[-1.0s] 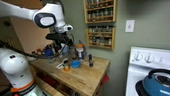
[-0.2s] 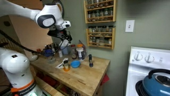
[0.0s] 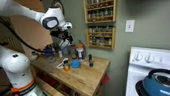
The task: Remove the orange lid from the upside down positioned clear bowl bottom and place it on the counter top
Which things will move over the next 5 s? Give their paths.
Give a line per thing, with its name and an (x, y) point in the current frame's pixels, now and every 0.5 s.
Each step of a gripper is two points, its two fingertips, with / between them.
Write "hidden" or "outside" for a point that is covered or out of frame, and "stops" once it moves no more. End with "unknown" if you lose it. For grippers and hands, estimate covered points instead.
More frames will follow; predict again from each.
gripper: (71, 44)/(65, 42) (72, 44)/(66, 42) (72, 44)/(66, 42) (72, 46)/(67, 44) (77, 47)/(73, 45) (78, 46)/(75, 43) (79, 48)/(77, 45) (80, 47)/(78, 45) (80, 47)/(79, 46) (80, 46)/(80, 46) (83, 45)/(83, 45)

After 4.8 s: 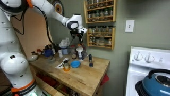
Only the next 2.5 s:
orange lid: (80, 45) (82, 50) (80, 57) (80, 64) (80, 70) (80, 77)
gripper: (81, 45)/(81, 45) (83, 50)/(83, 50) (82, 56)/(82, 56) (83, 59)/(82, 59) (82, 66)/(82, 66) (81, 73)/(81, 71)

